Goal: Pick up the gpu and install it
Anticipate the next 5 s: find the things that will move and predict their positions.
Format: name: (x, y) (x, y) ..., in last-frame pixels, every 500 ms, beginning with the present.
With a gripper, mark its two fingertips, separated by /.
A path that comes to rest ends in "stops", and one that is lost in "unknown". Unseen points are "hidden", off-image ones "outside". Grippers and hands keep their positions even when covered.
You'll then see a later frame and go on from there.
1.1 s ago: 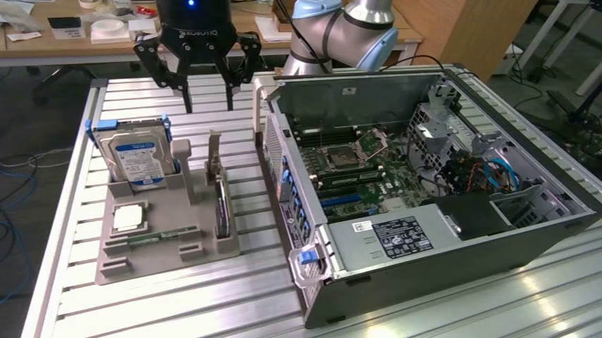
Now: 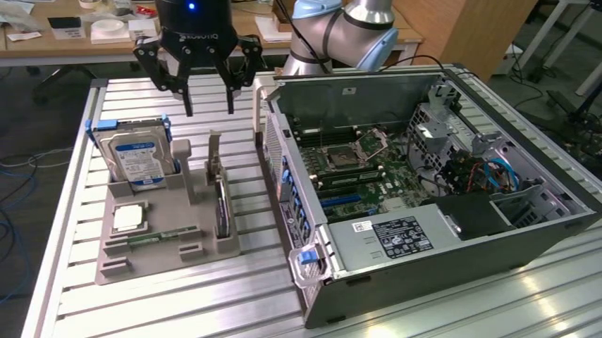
gripper: (229, 111)/(192, 113) (229, 115)/(192, 118) (230, 121)/(193, 123) (230, 125)/(193, 127) (230, 129)/(194, 131) (230, 134)/(195, 136) (230, 138)/(195, 141) (231, 142)/(196, 145) (231, 146)/(197, 149) (231, 150)/(197, 153) (231, 154)/(198, 157)

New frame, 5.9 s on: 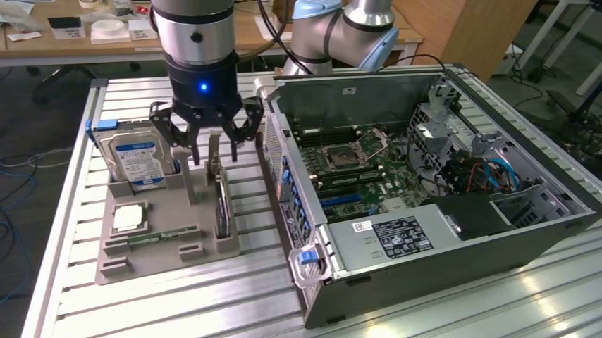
gripper: (232, 159)/(199, 162) (233, 162)/(199, 165) (233, 166)/(199, 169) (234, 168)/(200, 172) (234, 170)/(200, 173) (234, 172)/(200, 176) (234, 174)/(200, 178) (234, 176)/(200, 180) (234, 178)/(200, 182) (234, 181)/(200, 185) (234, 183)/(200, 187)

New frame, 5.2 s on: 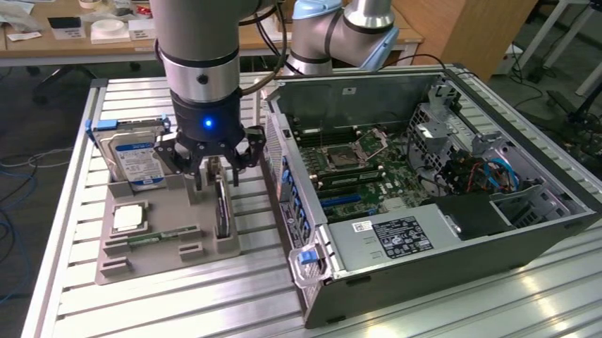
gripper: (234, 183)/(200, 187) (234, 183)/(200, 187) (234, 184)/(201, 187) (234, 187)/(201, 190) (234, 189)/(202, 193) (234, 190)/(202, 194) (234, 191)/(202, 194) (234, 194)/(202, 197) (235, 198)/(203, 202) stops

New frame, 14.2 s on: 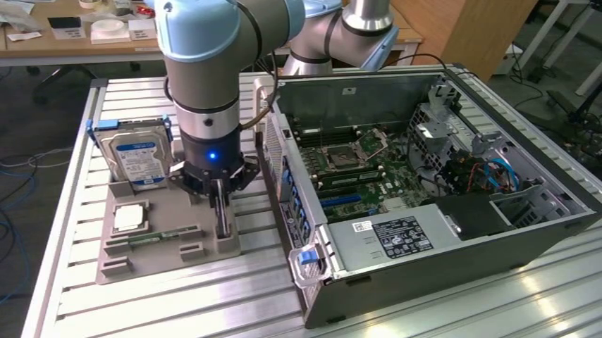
graphics card: (219, 196) (219, 194) (219, 191) (218, 189) (218, 187) (217, 183) (217, 181) (216, 178) (216, 176) (215, 173) (215, 170)
gripper: (224, 203)/(213, 204) (224, 201)/(213, 202) (224, 198)/(213, 199) (223, 195)/(212, 196) (223, 192)/(212, 193) (223, 189)/(211, 190) (222, 185)/(211, 186) (222, 183)/(210, 184) (222, 181)/(210, 182) (222, 178)/(210, 179) (221, 175)/(209, 176)

